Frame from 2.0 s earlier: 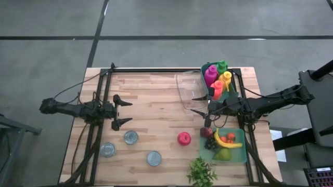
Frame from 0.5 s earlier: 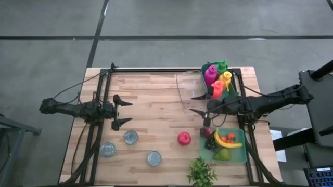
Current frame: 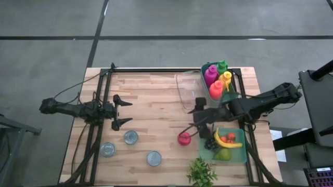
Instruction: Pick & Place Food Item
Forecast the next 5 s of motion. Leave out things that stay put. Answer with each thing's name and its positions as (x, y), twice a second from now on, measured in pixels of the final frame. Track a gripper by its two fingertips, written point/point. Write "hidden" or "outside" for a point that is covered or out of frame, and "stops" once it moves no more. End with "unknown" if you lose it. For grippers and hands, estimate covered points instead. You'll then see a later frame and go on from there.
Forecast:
robot's right gripper: (189, 123)/(188, 114) (186, 137)/(184, 128) (186, 144)/(184, 135) (186, 144)/(185, 136) (187, 144)/(185, 135) (186, 143)/(184, 135) (185, 139)/(185, 135) stops

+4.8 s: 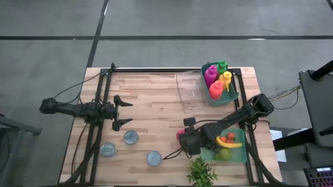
red apple: (183, 136) (183, 136) (183, 136) (183, 135) (186, 131) (193, 128) (205, 132) (221, 135) (227, 136) (234, 137) (233, 137)
robot's right gripper: (184, 137)/(184, 134) (184, 136)/(184, 135) (184, 135)/(184, 135) (183, 135)/(183, 135) (187, 130)/(187, 130) (194, 125)/(194, 125) (208, 130)/(208, 130) (229, 135)/(229, 135) (239, 136)/(239, 136) stops

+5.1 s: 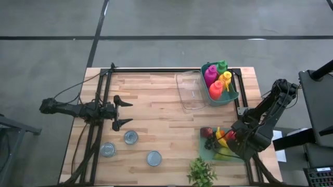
robot's right gripper: (238, 136)/(238, 136) (235, 138)/(239, 135) (233, 136)/(237, 132) (217, 131)/(220, 126) (205, 130)/(207, 124) (186, 131)/(186, 125) (171, 133)/(169, 127) (160, 139)/(158, 133) (156, 151)/(153, 146) (158, 157)/(155, 152) (158, 162)/(155, 157)

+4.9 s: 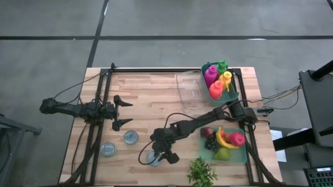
silver tin can: (154, 158) (155, 158) (156, 152) (157, 141) (158, 129) (159, 124) stops
robot's left gripper: (133, 106)/(133, 119) (133, 106)/(133, 120) (133, 106)/(133, 120) (133, 106)/(133, 120) (133, 106)/(133, 120) (133, 106)/(133, 120) (133, 106)/(133, 120) (134, 106)/(134, 120) (134, 106)/(134, 120) (134, 108)/(133, 121) (138, 112)/(138, 125)
robot's right gripper: (158, 162)/(155, 157) (157, 159)/(154, 155) (156, 151)/(154, 148) (157, 142)/(156, 138) (158, 121)/(158, 117) (158, 122)/(158, 118) (158, 119)/(158, 114) (162, 128)/(161, 122) (164, 123)/(164, 118) stops

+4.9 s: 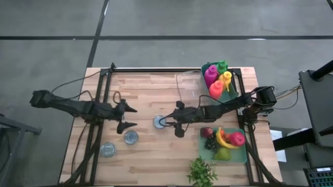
clear plastic container: (193, 90) (193, 90) (193, 90) (193, 90) (193, 90) (193, 90) (193, 89) (193, 89) (184, 90) (176, 98) (176, 99)
robot's left gripper: (137, 112)/(137, 124) (144, 112)/(144, 125) (146, 113)/(148, 126) (146, 109)/(149, 122) (148, 111)/(149, 122) (152, 113)/(153, 122) (151, 116)/(152, 124) (153, 117)/(154, 125) (154, 117)/(154, 125) (154, 117)/(154, 125) (153, 104)/(155, 112)
robot's right gripper: (165, 122)/(166, 117) (169, 124)/(169, 119) (169, 124)/(169, 119) (169, 124)/(169, 119) (169, 124)/(169, 119) (169, 124)/(170, 119) (170, 122)/(170, 117) (170, 122)/(171, 117) (172, 124)/(173, 119) (171, 125)/(172, 120) (169, 133)/(170, 128)

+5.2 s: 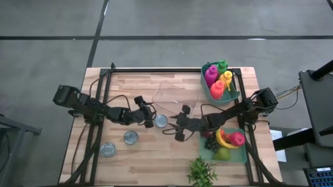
clear plastic container: (176, 99) (177, 97) (178, 94) (179, 90) (178, 86) (179, 85) stops
robot's left gripper: (153, 103)/(156, 111) (155, 97)/(159, 104) (157, 87)/(161, 94) (160, 86)/(163, 93) (155, 90)/(159, 97) (155, 91)/(158, 98) (155, 91)/(158, 98) (152, 98)/(155, 105) (156, 112)/(155, 120) stops
robot's right gripper: (168, 124)/(170, 119) (163, 133)/(163, 127) (170, 137)/(171, 131) (161, 120)/(164, 116) (167, 104)/(170, 101) (176, 101)/(180, 98) (183, 98)/(187, 95) (180, 106)/(183, 102) (171, 128)/(172, 123) (169, 130)/(170, 125) (168, 127)/(169, 122)

